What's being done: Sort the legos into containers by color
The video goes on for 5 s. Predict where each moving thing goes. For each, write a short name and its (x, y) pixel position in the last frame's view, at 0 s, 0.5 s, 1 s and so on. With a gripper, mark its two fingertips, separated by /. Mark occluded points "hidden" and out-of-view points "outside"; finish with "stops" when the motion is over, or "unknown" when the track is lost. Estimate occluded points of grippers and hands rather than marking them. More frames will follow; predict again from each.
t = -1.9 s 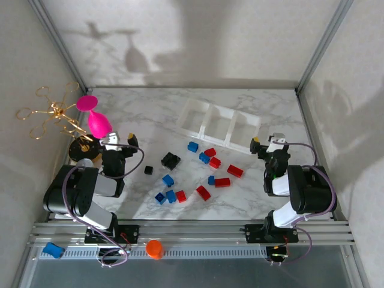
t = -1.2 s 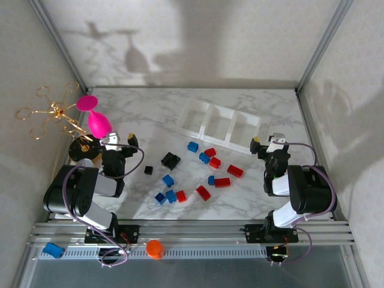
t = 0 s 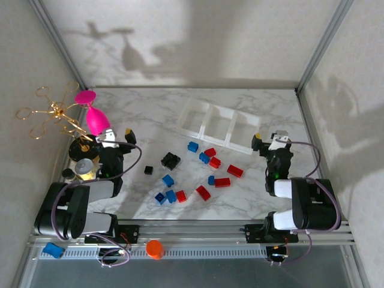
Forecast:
robot's left gripper: (106, 135)/(127, 130) (111, 129)/(131, 125) (122, 131)/(140, 126) (146, 142)/(164, 139) (138, 151)/(156, 146) (134, 157)/(152, 150) stops
robot's right gripper: (259, 134)/(280, 137) (267, 122)/(287, 130) (275, 126)/(290, 140) (243, 132)/(260, 140) (195, 157)/(214, 155) (176, 163)/(192, 158) (173, 159)/(188, 153) (180, 158)/(193, 153) (176, 159)/(189, 155) (178, 159)/(187, 156) (179, 153)/(186, 150)

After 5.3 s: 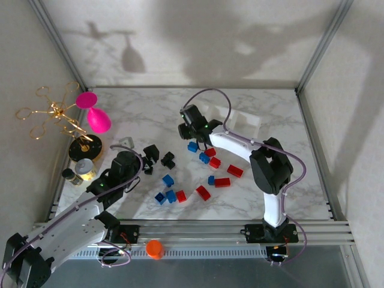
robot's left gripper: (135, 154)/(153, 146) (140, 149)/(158, 142) (140, 147)/(158, 139) (141, 152)/(160, 145) (149, 157)/(166, 153) (156, 162)/(170, 160) (160, 160)/(171, 158) (161, 159)/(170, 158) (160, 158)/(168, 157) (168, 137)/(176, 136) (188, 120)/(194, 119)
robot's right gripper: (183, 130)/(190, 128) (188, 120)/(195, 118) (187, 117)/(198, 115) (189, 127)/(203, 124) (191, 152)/(206, 149) (190, 156)/(206, 154) (189, 156)/(206, 154) (189, 156)/(207, 154) (190, 155)/(208, 153) (199, 145)/(217, 144) (211, 133)/(229, 136)

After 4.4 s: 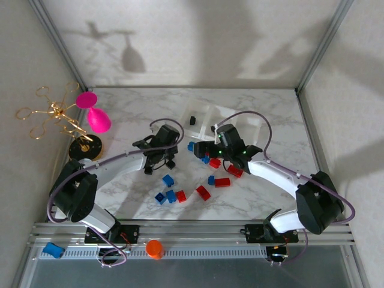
robot's left gripper: (164, 145)/(172, 143) (185, 122)/(192, 121) (190, 114)/(200, 112) (185, 118)/(195, 116) (169, 142)/(180, 141) (163, 155)/(175, 154) (166, 154)/(178, 153) (167, 154)/(176, 153) (169, 151)/(176, 150) (182, 128)/(190, 126) (186, 116)/(193, 113)
robot's right gripper: (196, 148)/(215, 147) (210, 133)/(228, 136) (212, 130)/(231, 133) (210, 133)/(228, 134) (198, 153)/(216, 151) (193, 163)/(210, 160) (194, 162)/(211, 159) (194, 162)/(211, 159) (195, 159)/(212, 158) (206, 147)/(223, 149) (209, 144)/(227, 146)

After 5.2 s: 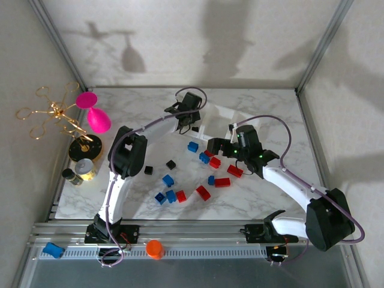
black lego brick: (171, 164) (171, 164) (171, 164) (171, 164) hidden hidden hidden hidden hidden (191, 126) (191, 126)
robot's left gripper: (186, 115)/(195, 113) (186, 115)/(195, 113) (173, 128)/(184, 125) (163, 155)/(175, 152) (162, 165)/(176, 164) (164, 167)/(176, 166) (166, 164)/(175, 164) (177, 142)/(186, 141) (183, 120)/(191, 118) (187, 115)/(196, 113) (170, 123)/(180, 121)

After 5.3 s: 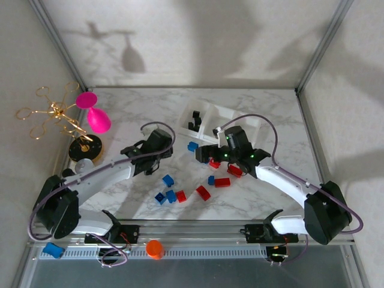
black lego brick: (149, 170) hidden hidden hidden hidden hidden hidden hidden (190, 118) stops
robot's left gripper: (156, 147)/(167, 144) (143, 170)/(156, 167) (142, 173)/(154, 169) (144, 170)/(154, 168) (147, 168)/(155, 166) (164, 139)/(172, 137) (189, 118)/(196, 116) (189, 115)/(198, 113) (177, 117)/(189, 114) (161, 145)/(176, 141) (150, 155)/(169, 147)
robot's right gripper: (196, 153)/(213, 150) (187, 161)/(203, 157) (187, 160)/(203, 156) (187, 160)/(204, 156) (187, 159)/(204, 156) (202, 145)/(219, 146) (214, 139)/(231, 142) (215, 141)/(232, 143) (210, 148)/(227, 148) (198, 163)/(215, 158) (197, 159)/(209, 155)

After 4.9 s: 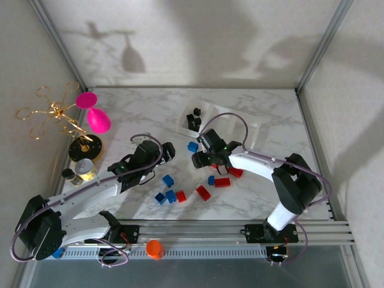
robot's left gripper: (151, 154)/(169, 147) (151, 155)/(169, 146) (150, 155)/(168, 146) (150, 155)/(168, 146) (156, 149)/(174, 141) (163, 145)/(181, 137) (164, 143)/(182, 135) (159, 148)/(177, 140) (155, 162)/(172, 153) (157, 164)/(174, 156) (157, 165)/(174, 156)
robot's right gripper: (197, 160)/(210, 156) (198, 158)/(208, 154) (198, 159)/(203, 157) (199, 158)/(202, 156) (206, 131)/(210, 131) (215, 118)/(219, 118) (213, 113)/(220, 112) (210, 133)/(220, 131) (201, 165)/(214, 162) (206, 174)/(216, 172) (206, 178)/(213, 177)

